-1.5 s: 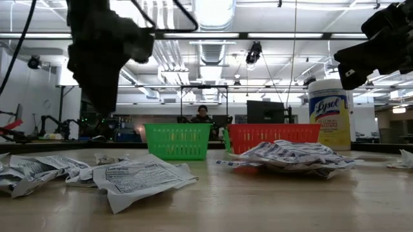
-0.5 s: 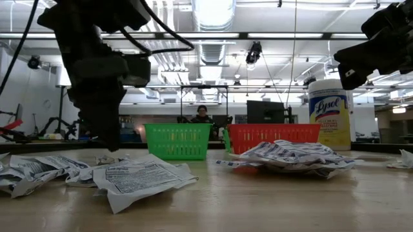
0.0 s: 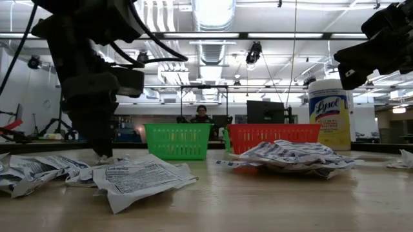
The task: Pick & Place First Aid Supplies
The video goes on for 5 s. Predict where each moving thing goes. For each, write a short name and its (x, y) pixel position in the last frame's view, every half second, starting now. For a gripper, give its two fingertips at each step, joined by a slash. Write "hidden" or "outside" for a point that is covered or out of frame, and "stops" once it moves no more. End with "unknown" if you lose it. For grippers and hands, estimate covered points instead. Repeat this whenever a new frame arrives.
small white first aid packet: (112, 161) (107, 151) (102, 141) (96, 131) (134, 114) (173, 96) (188, 104) (188, 119) hidden hidden hidden
robot's left gripper: (108, 158)/(109, 158) (104, 161)/(105, 161) (106, 160)/(106, 160) (95, 128)/(95, 128) (182, 30)/(182, 30) (186, 64)/(186, 64) (191, 107)/(191, 107) (187, 122)/(187, 122) (185, 125)/(185, 125) (183, 126)/(187, 125) (165, 97)/(174, 97)

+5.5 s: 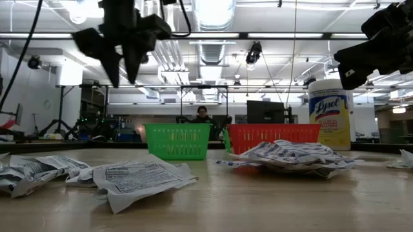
white packet with blue print: (59, 164) (59, 164) (59, 164) (59, 164) (59, 164) (64, 165) (71, 166) (71, 160) (74, 128) (135, 82) (155, 90)
robot's left gripper: (119, 86)/(133, 83) (95, 109)/(109, 99) (82, 114)/(64, 106) (71, 144)/(46, 143) (90, 131)/(64, 130) (88, 160)/(64, 164) (81, 164)/(76, 165) (100, 142)/(100, 142) (58, 117)/(58, 117) (164, 74)/(164, 74) (192, 83)/(192, 83)

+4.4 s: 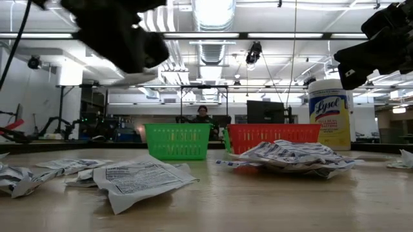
white packet with blue print: (131, 81) (151, 89) (171, 97) (192, 105) (190, 122) hidden hidden hidden hidden hidden hidden
robot's left gripper: (143, 75)/(143, 75) (197, 80)/(197, 80) (177, 84)/(177, 84) (190, 102)/(190, 102) (190, 118)/(190, 118) (192, 126)/(192, 126) (191, 132)/(191, 132) (181, 108)/(183, 110) (144, 81)/(149, 79) (107, 89)/(114, 79) (101, 112)/(106, 102)

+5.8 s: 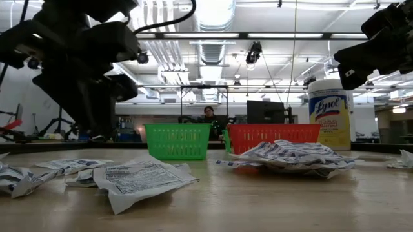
white packet with blue print: (86, 164) (90, 166) (93, 166) (103, 151) (124, 114) (145, 76) (163, 62) (176, 83) (184, 95) hidden hidden
white packet with blue print: (65, 164) (67, 164) (69, 163) (71, 163) (74, 162) (77, 161) stops
robot's left gripper: (109, 129)/(91, 125) (117, 154)/(100, 156) (117, 160)/(102, 164) (106, 163)/(104, 164) (120, 122)/(120, 122) (83, 88)/(83, 88) (194, 62)/(194, 62) (176, 83)/(176, 83) (191, 96)/(191, 96) (192, 115)/(192, 115) (186, 126)/(186, 126)

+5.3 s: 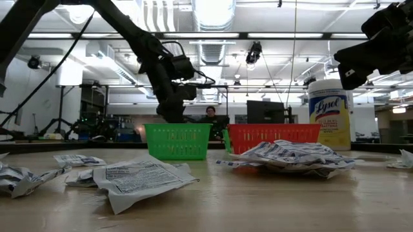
robot's left gripper: (183, 132)/(183, 132) (186, 130)/(186, 130) (167, 84)/(171, 86) (128, 74)/(137, 68) (99, 97)/(110, 89) (120, 112)/(132, 101) (119, 109)/(130, 97) (104, 107)/(113, 94) (92, 109)/(99, 97) (69, 122)/(73, 115) (64, 131)/(67, 126)

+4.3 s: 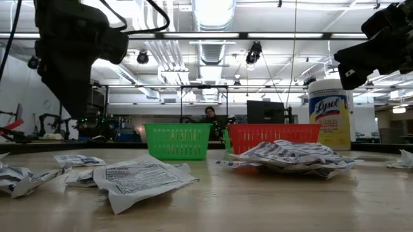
white packet with blue print: (79, 161) (79, 161) (79, 161) (80, 161) (81, 162) (81, 162) (84, 160) (87, 153) (107, 117) (167, 79) (183, 87)
robot's left gripper: (79, 113)/(84, 104) (62, 131)/(65, 126) (72, 133)/(75, 129) (76, 142)/(79, 140) (74, 157)/(74, 159) (75, 161)/(75, 163) (80, 160)/(80, 161) (84, 149)/(84, 149) (97, 111)/(97, 111) (169, 72)/(169, 72) (181, 87)/(181, 87)

